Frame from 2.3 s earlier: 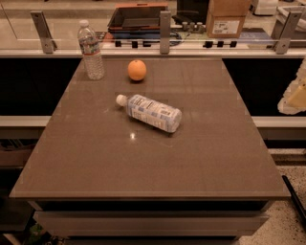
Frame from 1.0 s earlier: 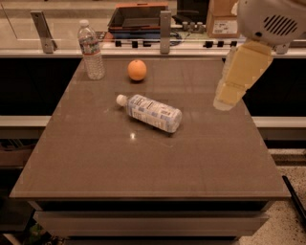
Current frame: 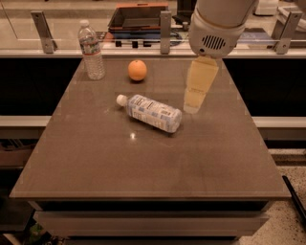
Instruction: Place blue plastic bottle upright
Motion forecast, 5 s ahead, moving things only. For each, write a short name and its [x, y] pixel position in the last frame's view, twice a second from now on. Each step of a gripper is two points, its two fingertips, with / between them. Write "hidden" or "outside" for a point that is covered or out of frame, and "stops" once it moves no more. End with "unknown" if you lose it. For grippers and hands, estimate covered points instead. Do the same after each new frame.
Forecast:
robot gripper with yellow fingers: [190, 110]/[195, 78] [187, 112]/[191, 80] [180, 109]/[185, 78] [161, 110]/[167, 81] [149, 115]/[159, 86] [142, 121]/[156, 92] [137, 123]/[154, 94] [135, 124]/[152, 97] [138, 123]/[150, 103] [137, 122]/[148, 106] [137, 122]/[148, 106]

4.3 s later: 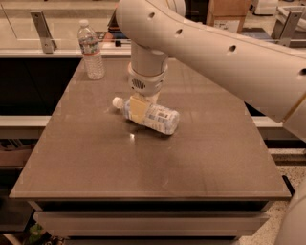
blue-labelled plastic bottle: [148, 115] [147, 115] [147, 113] [148, 108] [152, 100] [152, 89] [151, 78] [148, 75] [145, 72] [143, 70] [143, 67]
robot gripper with yellow fingers: [137, 122]/[148, 106] [137, 122]/[148, 106] [137, 120]/[148, 104] [138, 115]/[148, 99] [141, 107]/[151, 91] [141, 96]/[151, 81] [141, 87]/[150, 71] [138, 84]/[147, 67] [136, 82]/[145, 65] [134, 80]/[143, 62] [134, 78]/[144, 59]

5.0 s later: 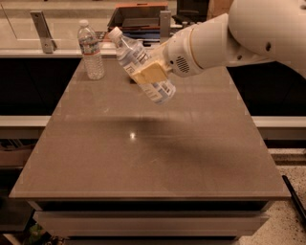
blue-labelled plastic bottle: [143, 67] [144, 68] [144, 69] [143, 69] [142, 68] [142, 70] [142, 76] [143, 80] [144, 83] [145, 82] [146, 81]
robot gripper with yellow fingers: [134, 78]/[144, 59] [135, 79]/[147, 59] [135, 81]/[149, 60] [135, 82]/[149, 61] [134, 82]/[148, 61] [134, 84]/[148, 63] [135, 89]/[149, 68] [137, 92]/[150, 73] [139, 94]/[152, 76] stops

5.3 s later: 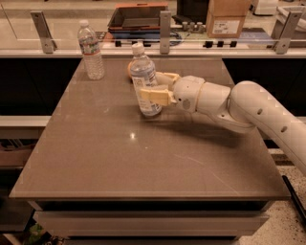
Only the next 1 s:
robot gripper with yellow fingers: [140, 93]/[153, 76] [139, 96]/[156, 74] [134, 107]/[162, 68]

